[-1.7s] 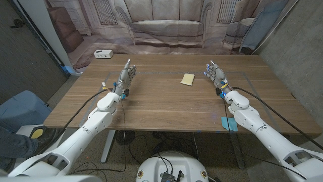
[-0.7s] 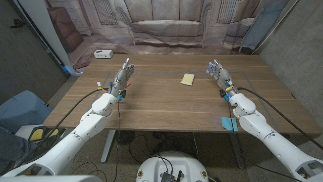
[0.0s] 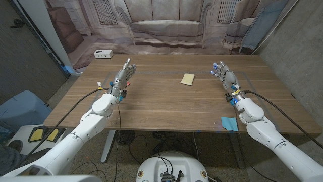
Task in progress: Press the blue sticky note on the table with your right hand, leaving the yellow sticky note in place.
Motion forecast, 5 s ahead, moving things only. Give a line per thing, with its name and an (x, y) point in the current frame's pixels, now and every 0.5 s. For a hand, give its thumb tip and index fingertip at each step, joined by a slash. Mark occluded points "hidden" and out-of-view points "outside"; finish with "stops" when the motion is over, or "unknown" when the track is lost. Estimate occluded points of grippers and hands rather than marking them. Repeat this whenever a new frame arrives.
left robot hand: (129, 59)/(135, 65) (130, 59)/(136, 65) (131, 58)/(136, 65) (131, 57)/(136, 64) (130, 56)/(136, 63) (132, 55)/(137, 61) (134, 54)/(139, 60) (136, 53)/(140, 59) (137, 51)/(142, 58) (139, 50)/(143, 56) (140, 49)/(144, 55)
right robot hand: (221, 61)/(215, 64) (226, 64)/(219, 66) (231, 67)/(222, 69) (234, 70)/(225, 72) (238, 74)/(228, 75) (243, 78)/(232, 79) (248, 83)/(237, 84) (250, 89)/(240, 88) (248, 95)/(241, 91) (245, 102)/(243, 94) (239, 107)/(241, 97)

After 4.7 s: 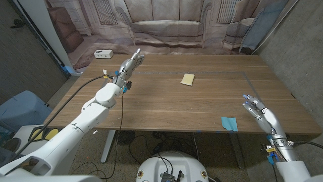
right robot hand: (244, 104)/(243, 96) (237, 109)/(239, 98) (229, 114)/(236, 101) (225, 117)/(232, 103) (222, 118)/(229, 106) (219, 120)/(225, 109) (217, 122)/(223, 113) (216, 123)/(222, 116) (216, 125)/(220, 117) (216, 126)/(220, 119) (217, 127)/(221, 120)

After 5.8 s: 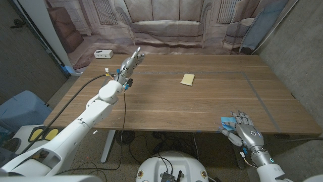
right robot hand: (219, 128)/(223, 123) (219, 129)/(224, 125) (219, 131)/(224, 128) (219, 130)/(224, 128) (219, 126)/(223, 119) (218, 121)/(224, 109) (217, 116)/(226, 99) (215, 106)/(225, 91) (215, 95)/(225, 82) (217, 83)/(224, 73) (219, 73)/(221, 69)

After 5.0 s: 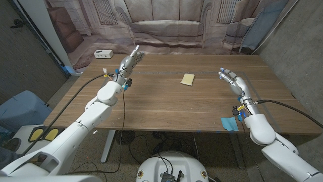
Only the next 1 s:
right robot hand: (219, 73)/(221, 69) (226, 64)/(223, 65) (226, 57)/(218, 61)

